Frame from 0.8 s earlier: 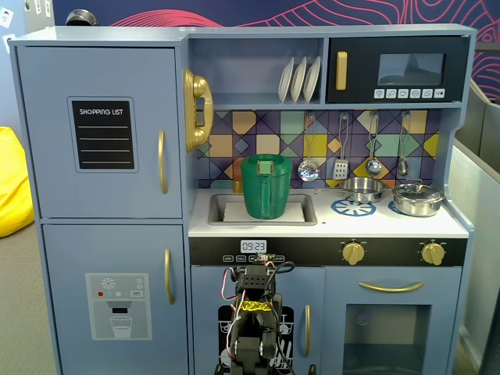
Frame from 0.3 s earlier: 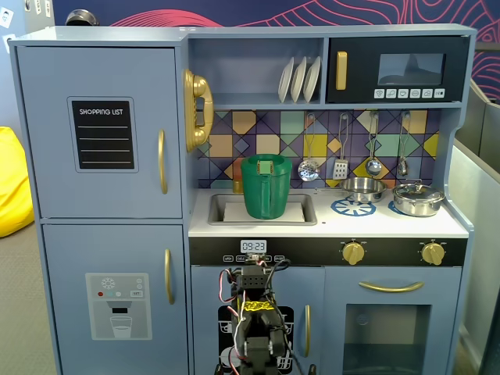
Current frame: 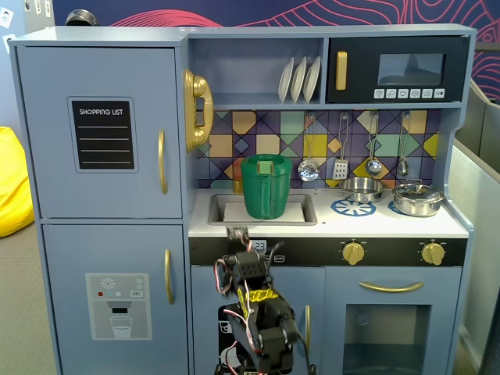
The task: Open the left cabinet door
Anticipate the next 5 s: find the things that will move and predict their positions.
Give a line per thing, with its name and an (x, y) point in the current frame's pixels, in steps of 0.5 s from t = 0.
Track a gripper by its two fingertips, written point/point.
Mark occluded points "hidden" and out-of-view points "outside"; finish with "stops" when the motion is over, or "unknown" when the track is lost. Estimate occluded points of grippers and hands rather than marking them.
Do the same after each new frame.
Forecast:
blue cabinet door with shopping list: (105, 134) (105, 134) (105, 134) (105, 134) (102, 138) (93, 143) (95, 142) (96, 142) (88, 145) (73, 151) (73, 151)
gripper: (238, 299)/(238, 299) (198, 201)/(197, 202) (169, 167)/(164, 169) (163, 166)/(158, 168) (136, 170)/(132, 174) (134, 171)/(131, 175) (178, 167)/(176, 168) (190, 164)/(189, 165) (152, 178)/(151, 178) (121, 190)/(120, 191) (223, 226)/(222, 226)

